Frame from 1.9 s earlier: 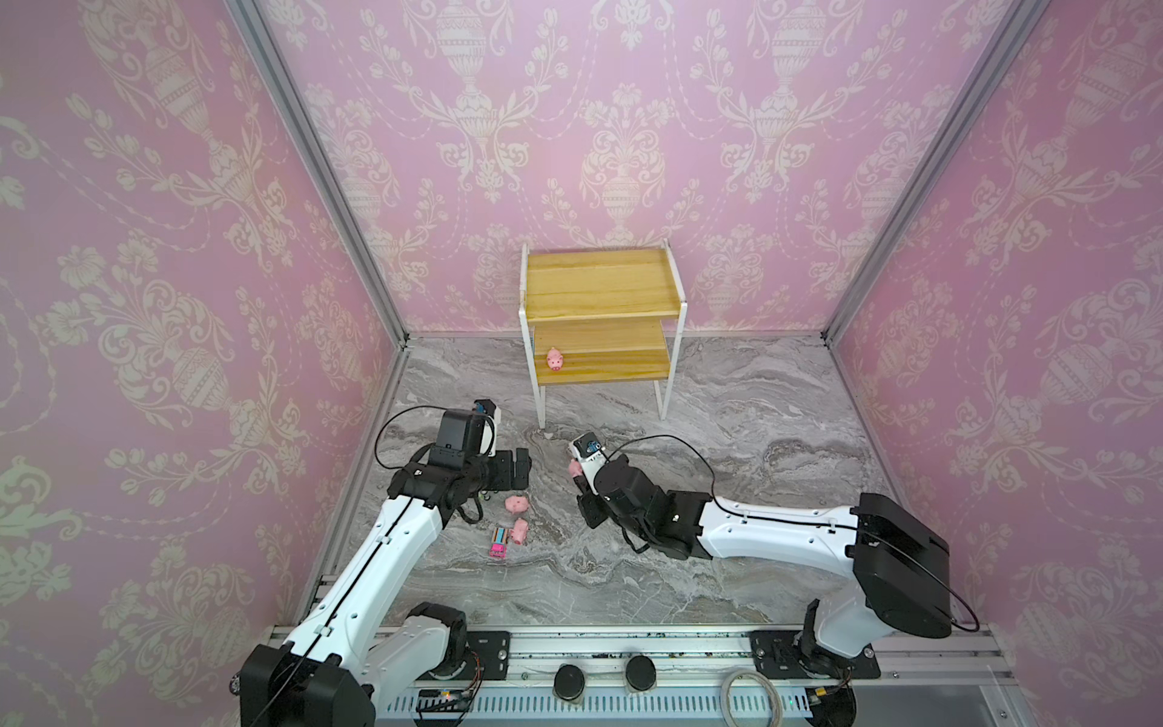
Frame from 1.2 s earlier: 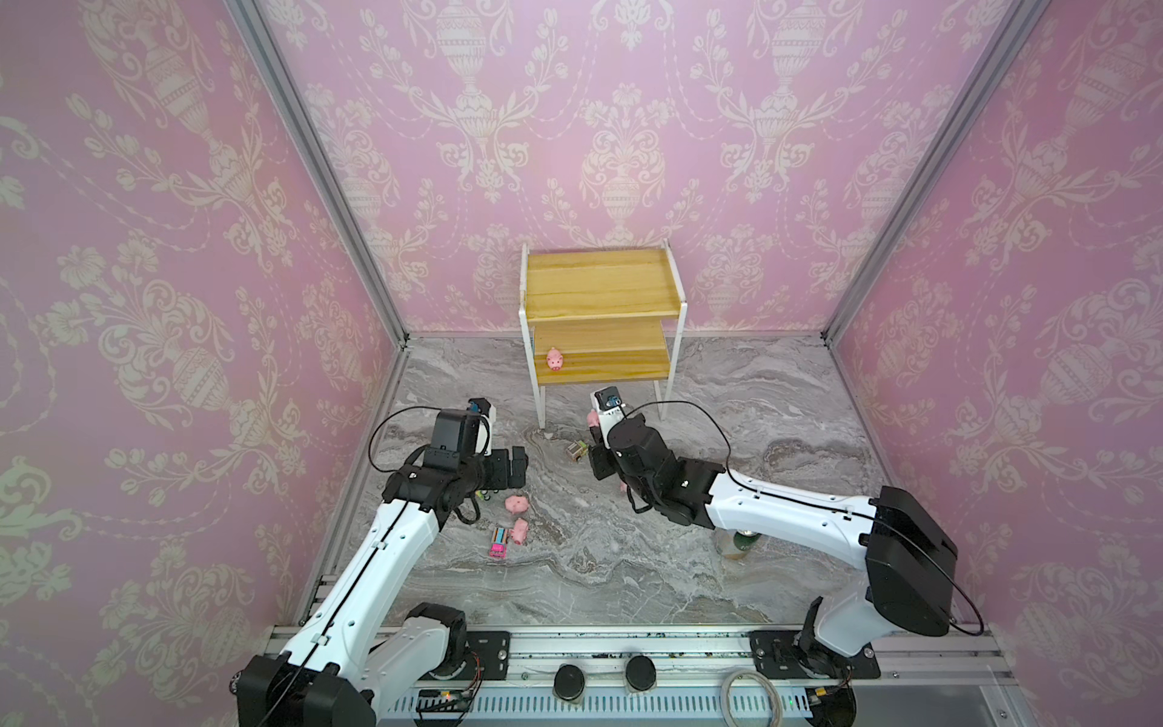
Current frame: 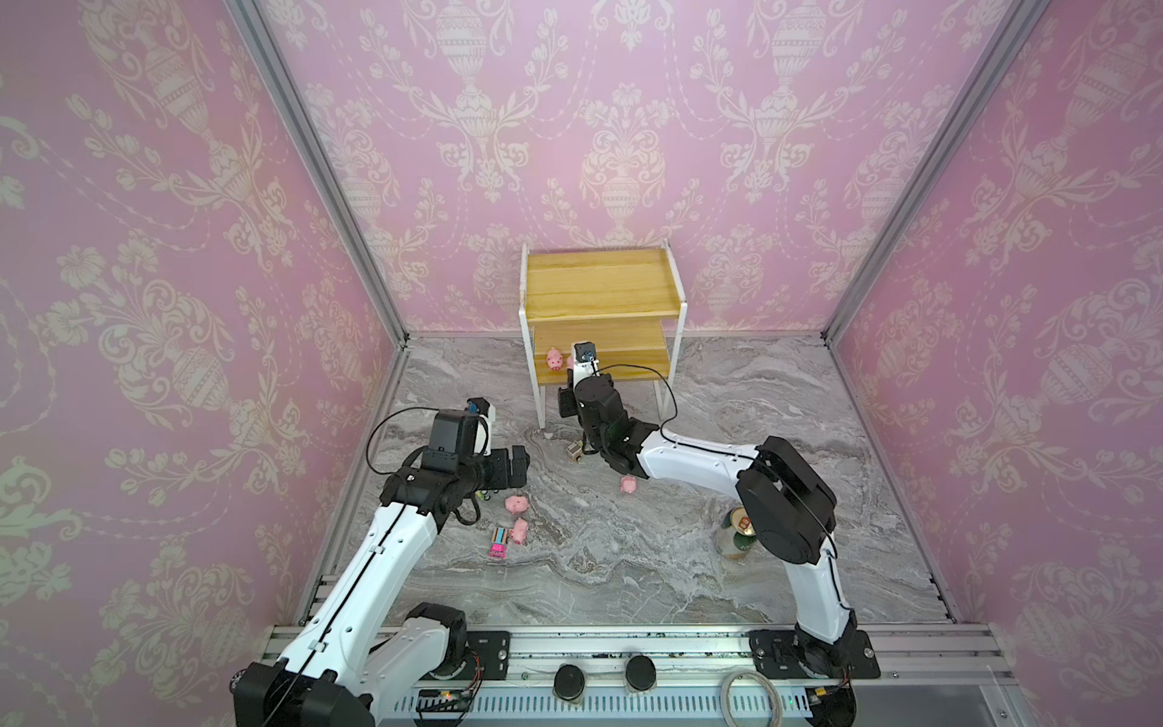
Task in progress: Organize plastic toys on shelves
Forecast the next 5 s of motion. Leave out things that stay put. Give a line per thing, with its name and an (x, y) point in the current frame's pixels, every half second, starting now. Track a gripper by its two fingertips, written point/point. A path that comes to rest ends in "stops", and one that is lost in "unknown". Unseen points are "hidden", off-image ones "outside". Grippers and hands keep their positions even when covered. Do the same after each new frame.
robot's right gripper: (569, 369)/(575, 368) (569, 363)/(575, 362) (574, 362)/(581, 361) (571, 360)/(582, 358) (579, 385)/(611, 379) (605, 446)/(637, 438) (618, 479)/(645, 472) (618, 484)/(635, 480) (626, 487)/(630, 486) (627, 516)/(632, 514) (595, 500)/(605, 495)

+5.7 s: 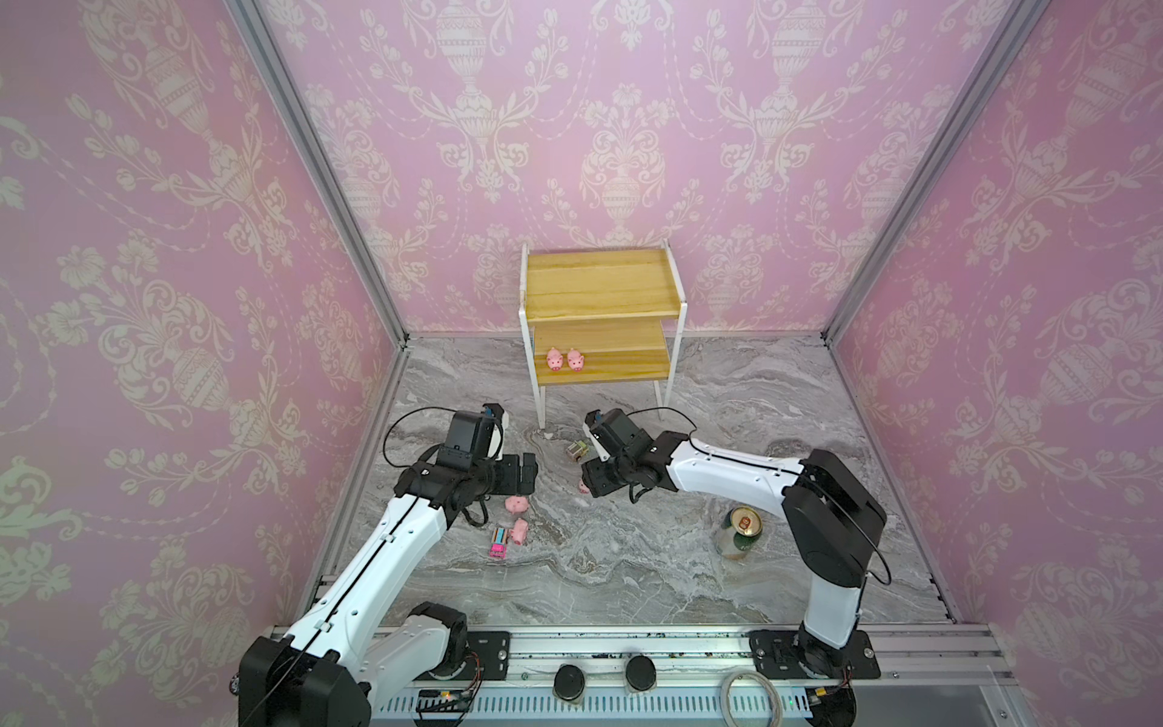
robot's right gripper: (583, 480)/(608, 469) (574, 488)/(603, 483) (567, 476)/(593, 478) (583, 481)/(596, 482) (603, 497)/(614, 493) (597, 510)/(616, 494) (597, 492)/(625, 485) (600, 504)/(624, 501) (599, 501)/(614, 499) (600, 492)/(607, 490) (601, 450)/(608, 448)

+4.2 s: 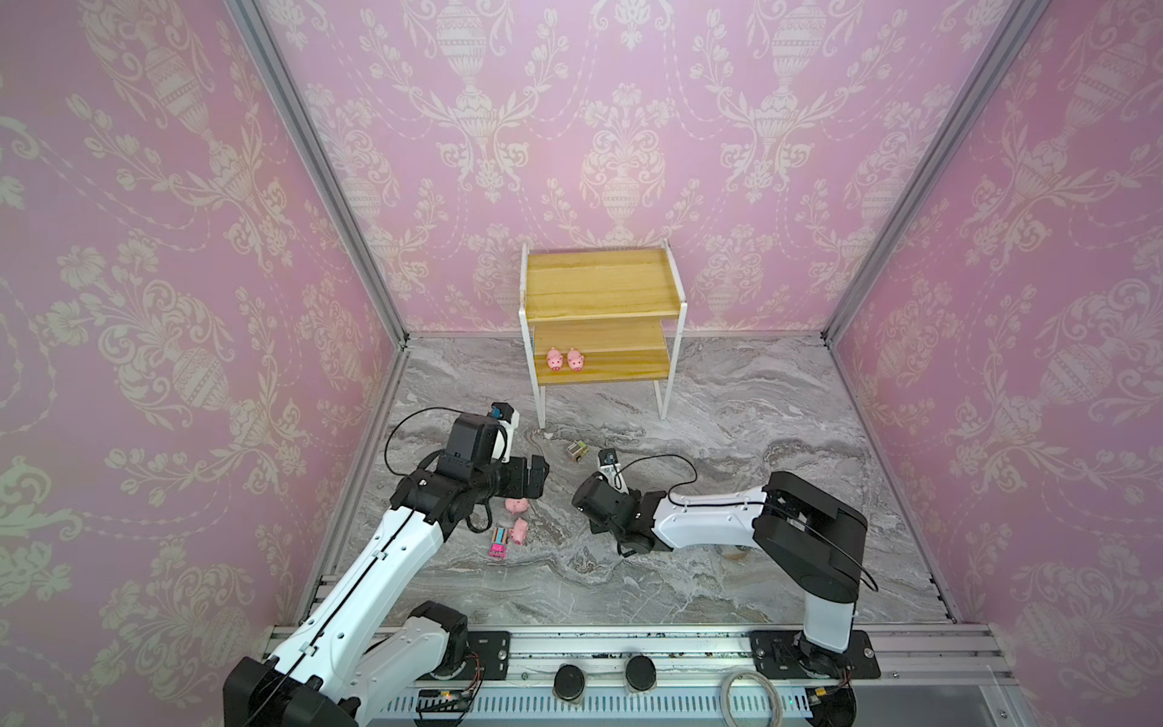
pink toy pig: hidden hidden (596, 402) (596, 385) (594, 365) (598, 357) stops
robot's right gripper: (602, 499)/(609, 497) (599, 478)/(606, 475) (594, 422)/(602, 420) (594, 396)/(601, 395) (589, 372)/(596, 371) (593, 364)/(601, 363) (596, 360)/(604, 359) (595, 357)/(604, 355) (589, 360)/(606, 357) (598, 374)/(618, 369) (595, 379)/(614, 373)

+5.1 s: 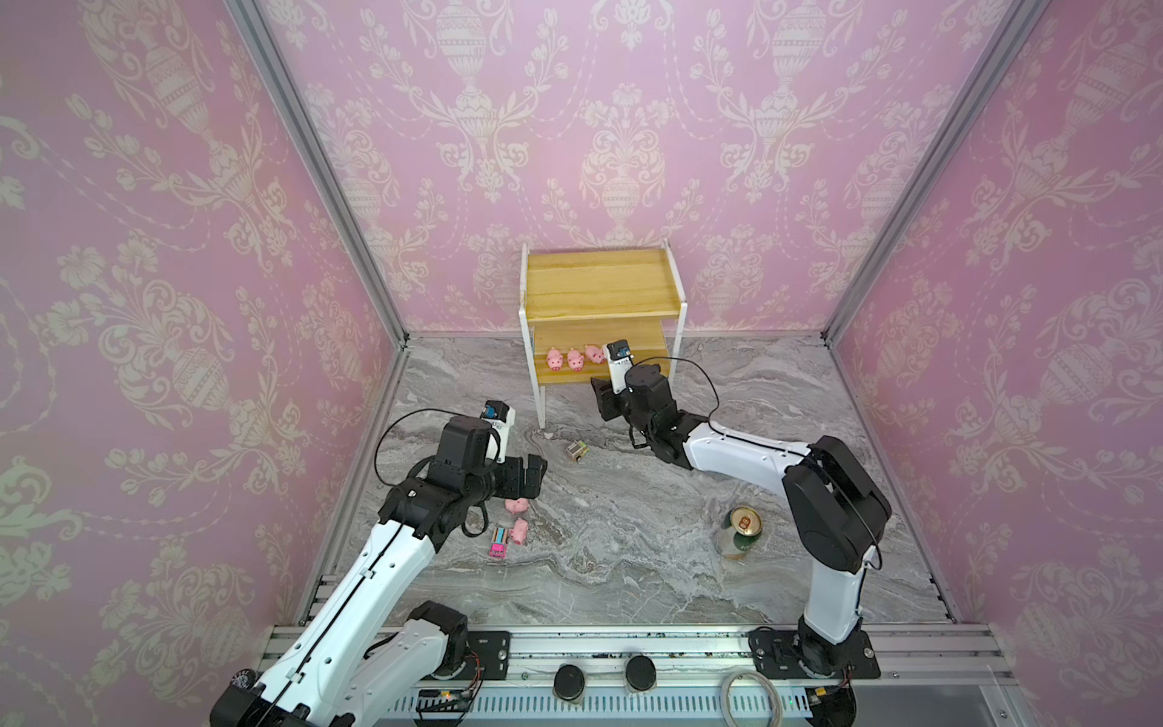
robot's right gripper: (593, 379)/(612, 372) (590, 368)/(610, 359) (590, 358)/(609, 349) (590, 356)/(605, 349) (592, 354)/(599, 351) (598, 357)/(603, 355) (599, 359)/(605, 358) (596, 351)/(603, 350) (596, 356)/(604, 355) (594, 370)/(625, 367) (608, 407)/(641, 396)

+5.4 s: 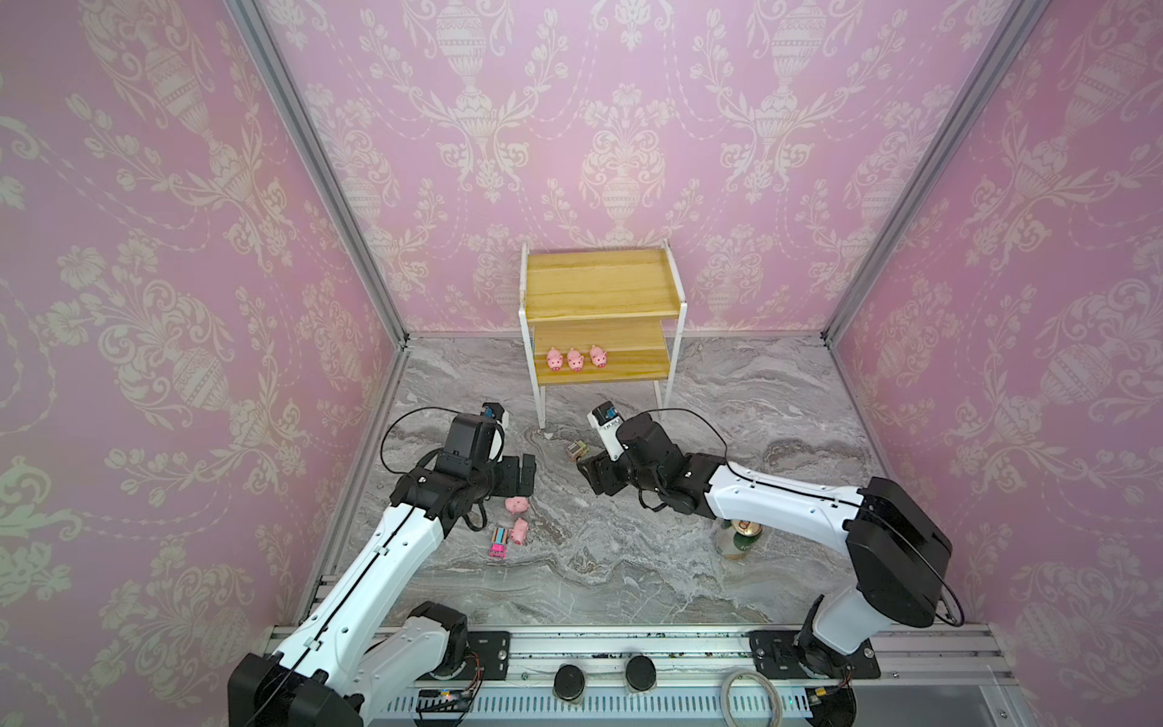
pink toy pig: (520, 531) (520, 531) (520, 531) (520, 531) (556, 523) (590, 518) (598, 516) hidden hidden (602, 493) (596, 493)
robot's left gripper: (486, 465)/(534, 468) (452, 469)/(501, 460) (444, 470)/(492, 458) (439, 471)/(487, 457) (443, 471)/(490, 457) (446, 470)/(493, 456) (447, 468)/(494, 454) (448, 466)/(495, 453) (449, 465)/(497, 453) stops
robot's right gripper: (578, 466)/(605, 449) (535, 520)/(554, 492) (515, 551)/(528, 517) (516, 545)/(526, 519) (545, 531)/(553, 514) (590, 533)/(607, 509) (594, 517)/(617, 494) (581, 521)/(607, 512) (587, 520)/(598, 516) (600, 504)/(608, 498) (592, 505)/(605, 490)

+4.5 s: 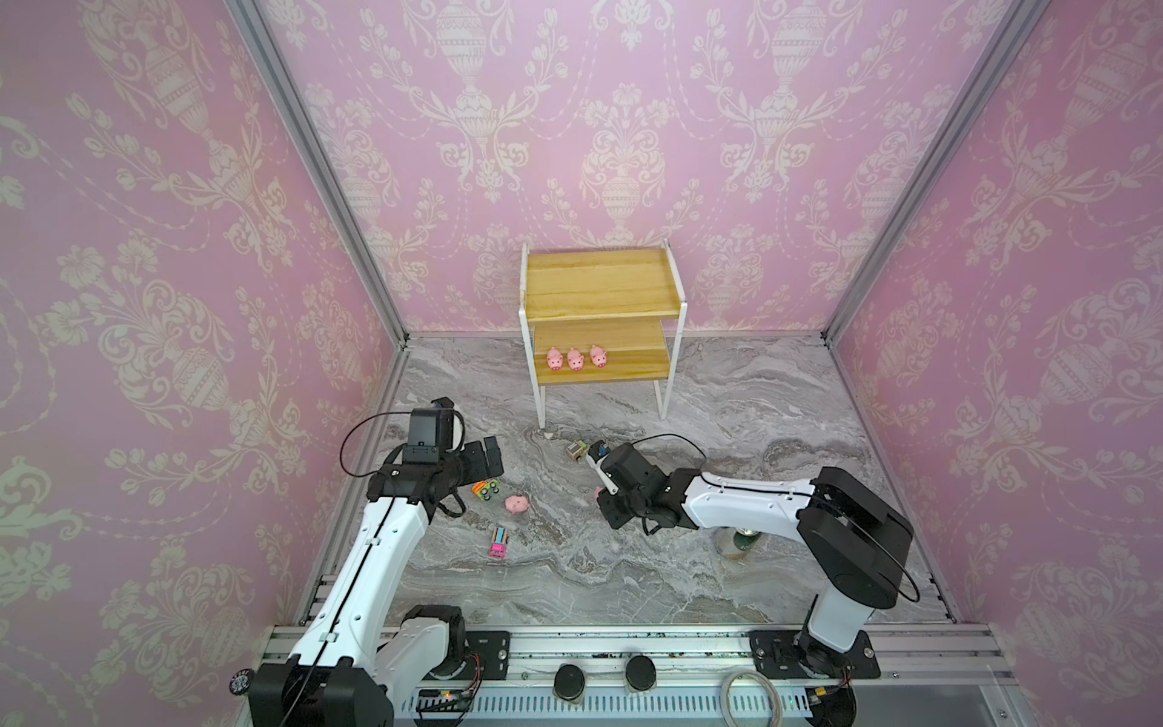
robot's right gripper: (599, 502)/(608, 496) (592, 505)/(606, 488) (584, 497)/(611, 492) (587, 482)/(611, 494) (586, 489)/(603, 498) (593, 496)/(606, 494) stops

